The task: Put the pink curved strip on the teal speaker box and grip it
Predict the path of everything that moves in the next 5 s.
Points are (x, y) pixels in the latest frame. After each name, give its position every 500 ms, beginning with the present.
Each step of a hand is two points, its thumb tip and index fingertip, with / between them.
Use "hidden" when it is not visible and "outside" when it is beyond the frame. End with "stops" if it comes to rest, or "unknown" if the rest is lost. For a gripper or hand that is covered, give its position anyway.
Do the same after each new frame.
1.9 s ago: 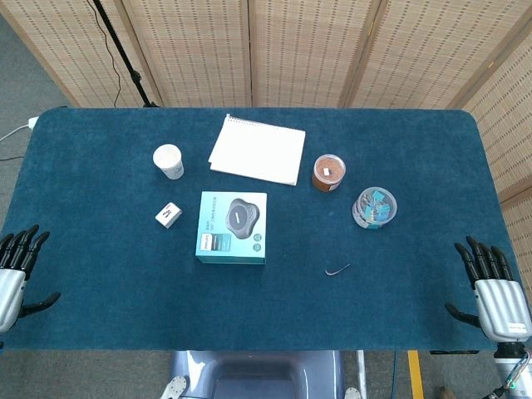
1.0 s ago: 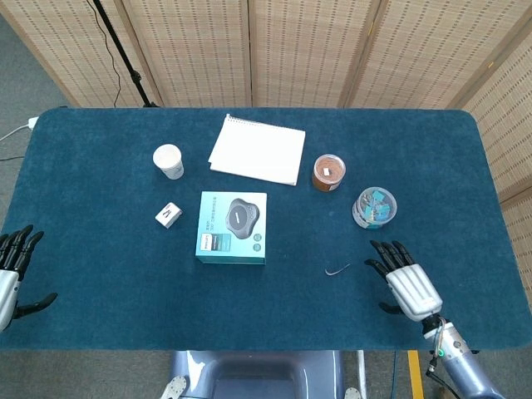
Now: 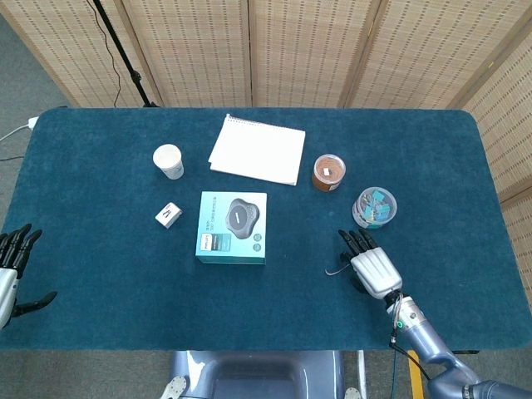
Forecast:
pink curved strip: (337, 271) (337, 271) (337, 271) (339, 270) (327, 253) (293, 234) (259, 228) (244, 231) stops
right robot hand: (351, 278)/(342, 259) (347, 275)/(339, 262) (348, 271)/(343, 260) (349, 269)/(344, 259) (338, 254)/(332, 243) (305, 234)/(298, 221) (268, 230)/(258, 220) (249, 234)/(239, 224) (247, 238)/(237, 230) (248, 240)/(231, 227) (277, 228)/(252, 200)

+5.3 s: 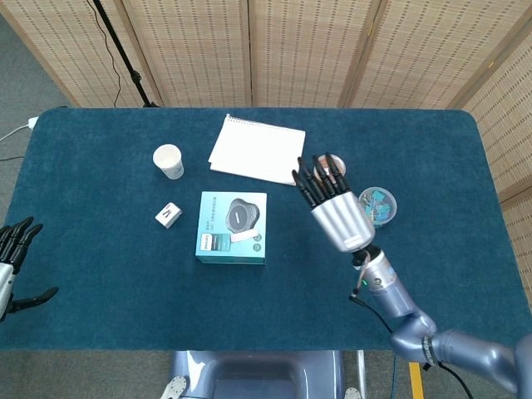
pink curved strip: (244, 235) (244, 235) (244, 235) (244, 235) (244, 235) (244, 235) (244, 235) (244, 235) (243, 235) (238, 236) (233, 237)
left robot hand: (57, 288)/(42, 225) (94, 271)/(93, 236) (123, 268)/(133, 231) (168, 276)/(188, 236) (214, 281)/(219, 244) (233, 272)/(227, 237) (241, 269)/(234, 234) (244, 270)/(237, 236) (241, 271)/(234, 238) (236, 271)/(229, 239) (232, 271)/(224, 238)
right robot hand: (317, 214)/(293, 171) (396, 246)/(397, 194) (424, 281)/(441, 225) (432, 283)/(454, 226) stops

